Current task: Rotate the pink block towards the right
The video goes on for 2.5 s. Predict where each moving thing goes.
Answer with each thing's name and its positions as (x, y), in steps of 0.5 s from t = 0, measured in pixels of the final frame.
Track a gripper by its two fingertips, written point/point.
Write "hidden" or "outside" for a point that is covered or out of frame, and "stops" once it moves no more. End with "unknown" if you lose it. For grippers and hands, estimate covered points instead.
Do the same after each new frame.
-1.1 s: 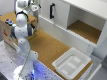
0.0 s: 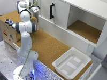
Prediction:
gripper: (30, 15)/(26, 18) (30, 16)/(26, 19) (29, 17)/(27, 18) (29, 16)/(27, 17) (28, 16)/(25, 16) (27, 16)/(25, 16)

